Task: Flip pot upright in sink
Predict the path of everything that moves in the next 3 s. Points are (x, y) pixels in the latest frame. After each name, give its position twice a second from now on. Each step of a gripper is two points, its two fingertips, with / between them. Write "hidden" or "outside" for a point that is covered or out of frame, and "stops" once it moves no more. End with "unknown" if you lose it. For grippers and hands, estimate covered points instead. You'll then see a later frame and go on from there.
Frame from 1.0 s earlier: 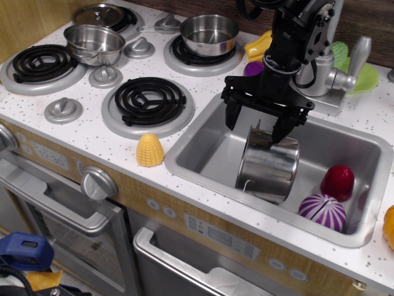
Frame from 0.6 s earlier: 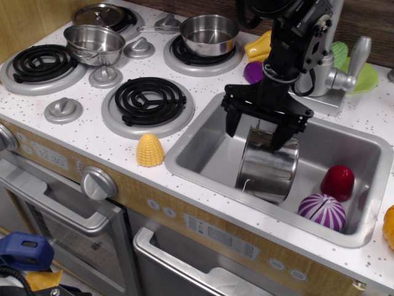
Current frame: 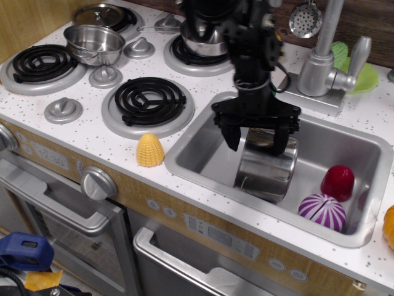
tall steel pot: (266, 165) (267, 166) (270, 168) (271, 167) (239, 150) (239, 149) (249, 167)
black robot gripper: (235, 150)/(278, 154) (239, 155)/(283, 148) (251, 160)/(300, 151) (270, 161)/(301, 156) (268, 157)/(278, 156) (264, 156)/(280, 157) (255, 161)/(297, 162)

